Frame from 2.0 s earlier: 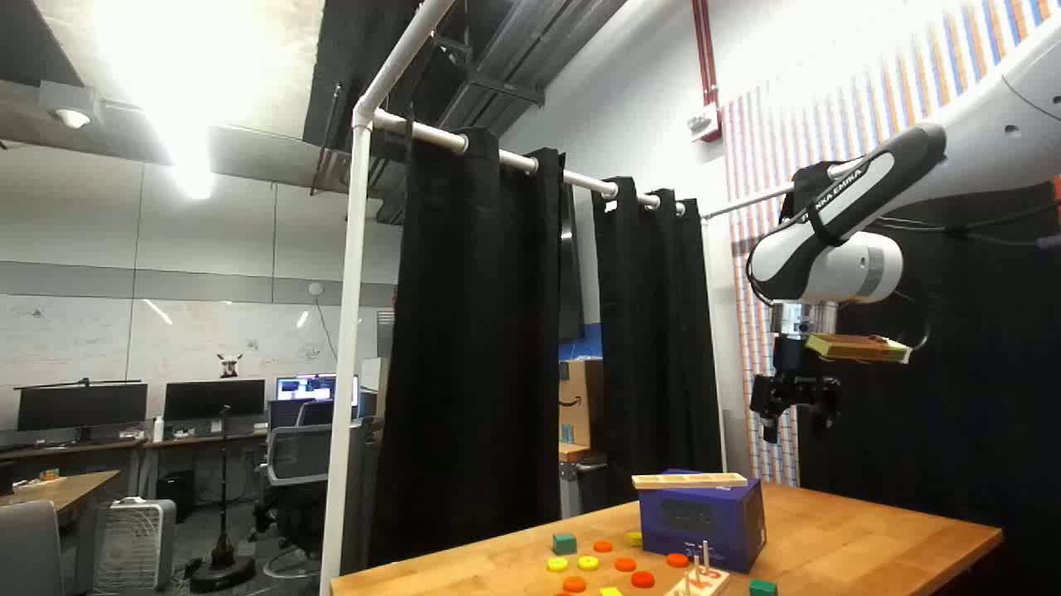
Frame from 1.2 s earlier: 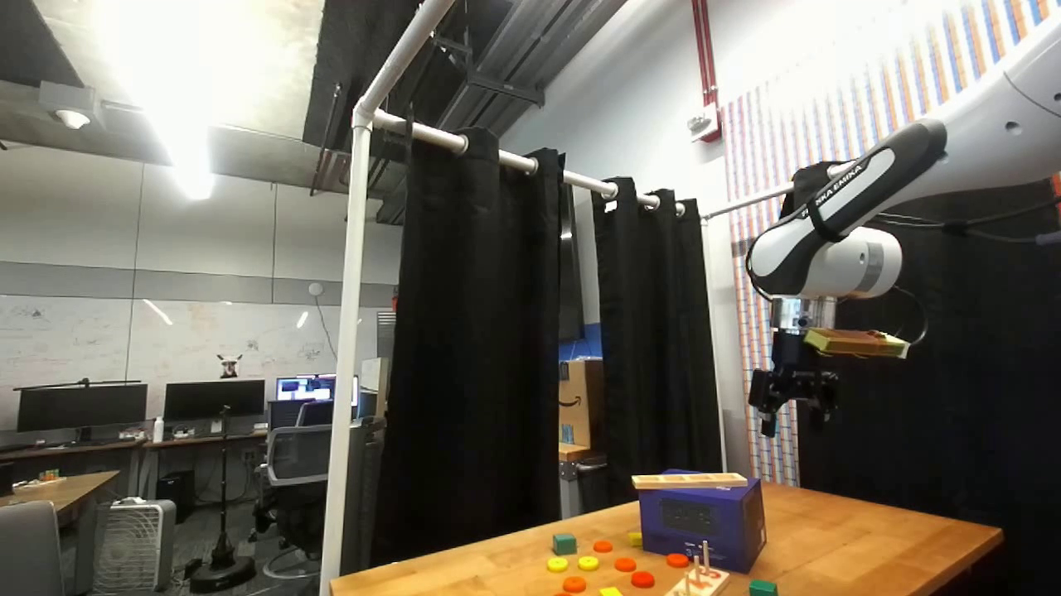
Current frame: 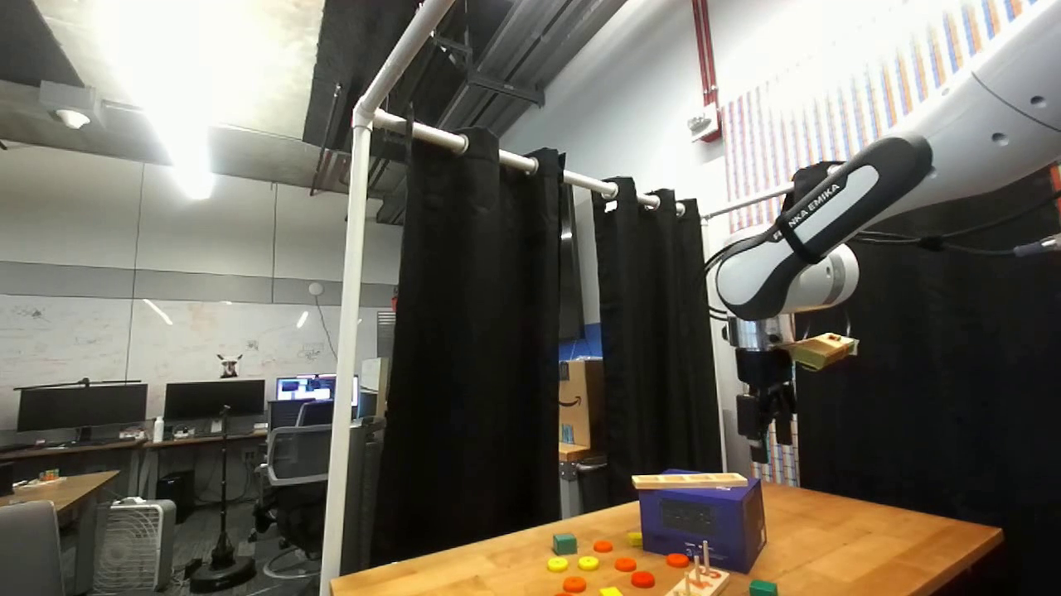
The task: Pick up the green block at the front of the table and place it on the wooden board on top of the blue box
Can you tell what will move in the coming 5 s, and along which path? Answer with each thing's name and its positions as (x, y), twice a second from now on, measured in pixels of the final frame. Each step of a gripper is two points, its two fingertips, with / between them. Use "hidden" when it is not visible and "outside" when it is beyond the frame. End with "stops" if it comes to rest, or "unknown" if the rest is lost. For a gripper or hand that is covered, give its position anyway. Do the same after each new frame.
green block: (763, 589) (763, 589) (763, 589) (763, 589) (763, 589) (763, 589) (762, 589) (761, 586) (763, 556) (763, 523) (748, 463)
gripper: (783, 442)/(761, 459) (780, 465)/(772, 486) (766, 497)/(761, 517) (765, 536)/(762, 557) (763, 558)/(761, 579) (764, 572)/(763, 593) (769, 583)/outside (769, 590)/outside (773, 585)/(773, 594) (773, 527)/(771, 534) (754, 462)/(746, 466)

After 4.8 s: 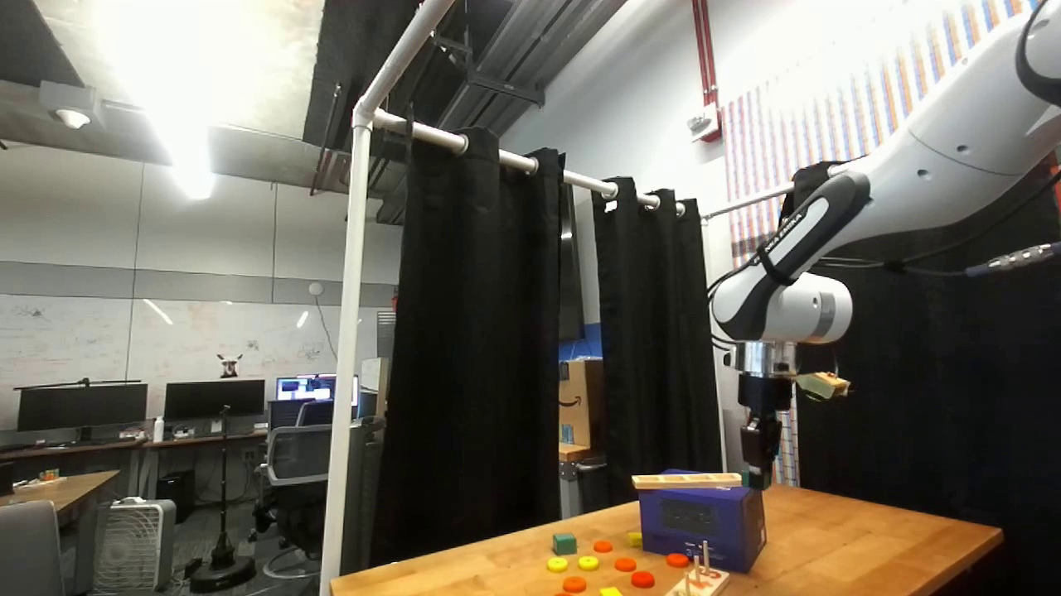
green block: (754, 478) (739, 442) (738, 444) (738, 449) (739, 454) (738, 458) (732, 461) (729, 465) (725, 473) stops
gripper: (764, 484)/(759, 489) (747, 447)/(735, 449) (746, 446)/(730, 448) (740, 456)/(723, 458) (746, 456)/(730, 459) (747, 461)/(731, 464) (738, 462)/(722, 463) (736, 469)/(720, 470) (741, 470)/(715, 472) (748, 462)/(706, 465) (763, 423)/(721, 429)

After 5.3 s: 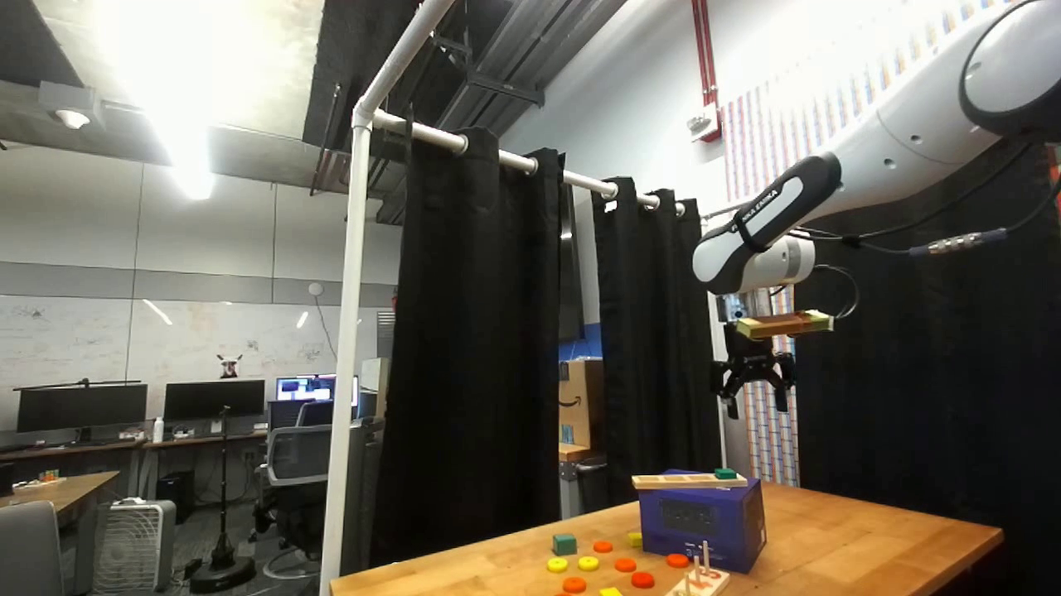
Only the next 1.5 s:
gripper: (781, 410)/(737, 417) (810, 454)/(762, 464) (837, 478)/(797, 492) (853, 471)/(818, 487)

